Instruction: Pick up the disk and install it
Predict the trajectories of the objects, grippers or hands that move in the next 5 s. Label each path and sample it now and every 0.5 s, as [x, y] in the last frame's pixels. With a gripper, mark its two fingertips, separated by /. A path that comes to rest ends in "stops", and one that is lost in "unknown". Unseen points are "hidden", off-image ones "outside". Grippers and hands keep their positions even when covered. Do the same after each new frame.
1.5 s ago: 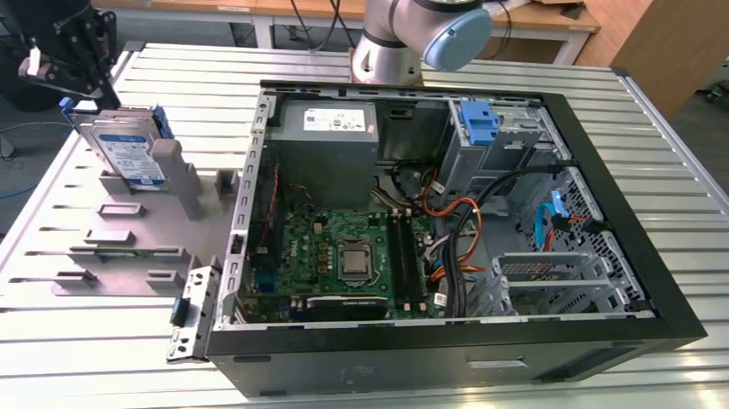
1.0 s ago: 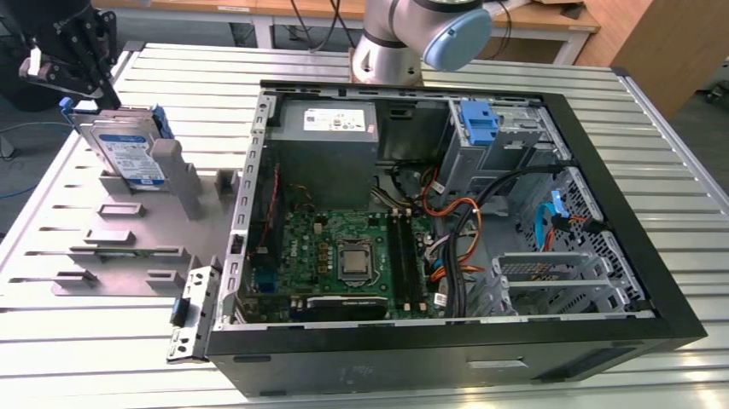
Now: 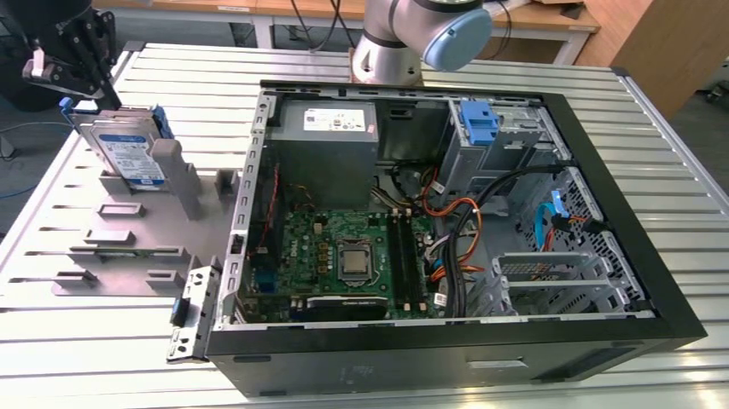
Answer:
black two-finger gripper: [112, 111]/[116, 107] [112, 111]/[116, 107] [112, 111]/[116, 107] [112, 111]/[116, 107] [112, 111]/[116, 107] [109, 113]/[117, 104] [105, 117]/[118, 100] [101, 121]/[120, 96] stops

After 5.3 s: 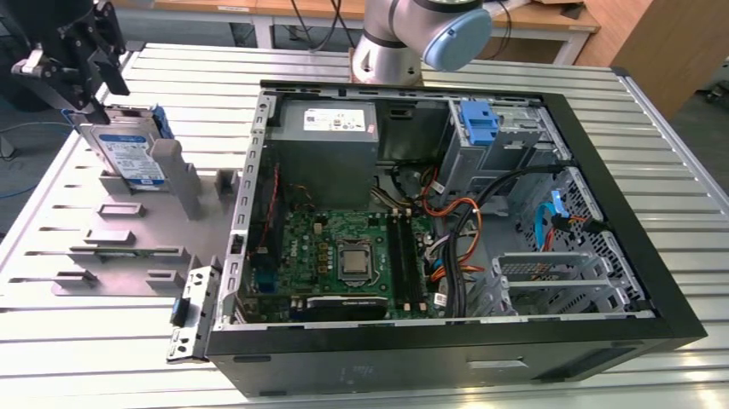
black two-finger gripper: [100, 124]/[122, 94] [103, 130]/[124, 100] [104, 133]/[125, 104] [105, 135]/[125, 107] [106, 136]/[126, 108] [108, 137]/[127, 109] [109, 138]/[127, 109] [111, 139]/[127, 110] stops

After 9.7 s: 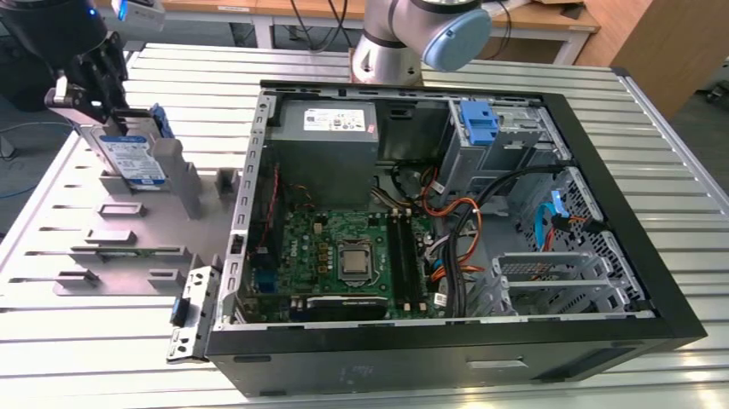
hard disk in blue caddy: [124, 148] [124, 147] [124, 146] [123, 145] [123, 144] [122, 142] [120, 138] [118, 135] [117, 132] [116, 130] [114, 127]
black two-finger gripper: [117, 136]/[124, 120] [117, 136]/[124, 120] [116, 135]/[123, 119] [116, 134]/[123, 118] [115, 133]/[122, 117] [113, 130]/[120, 114] [111, 127]/[118, 111] [109, 124]/[116, 108] [107, 120]/[114, 104] [105, 117]/[113, 101] [103, 113]/[111, 97]

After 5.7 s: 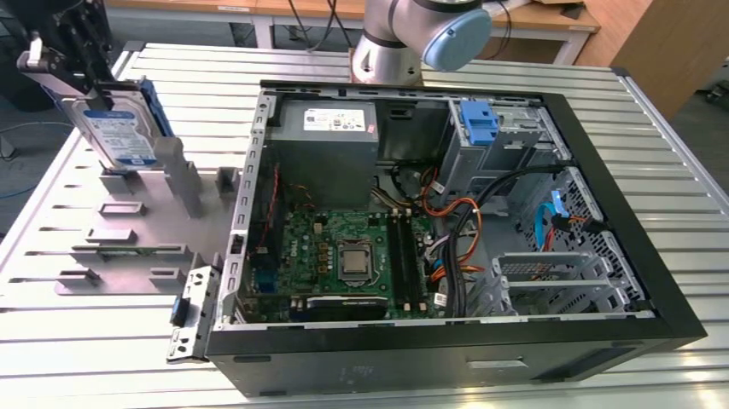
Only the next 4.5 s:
hard disk in blue caddy: [113, 125] [112, 124] [111, 123] [111, 120] [107, 115] [105, 109] [101, 103] [99, 100] [98, 98] [96, 94]
black two-finger gripper: [101, 111]/[109, 95] [100, 110]/[108, 94] [99, 108]/[107, 93] [98, 106]/[106, 90] [94, 99]/[102, 83] [90, 92]/[98, 76] [86, 86]/[94, 70] [83, 82]/[92, 66] [82, 80]/[91, 64] [80, 75]/[89, 59]

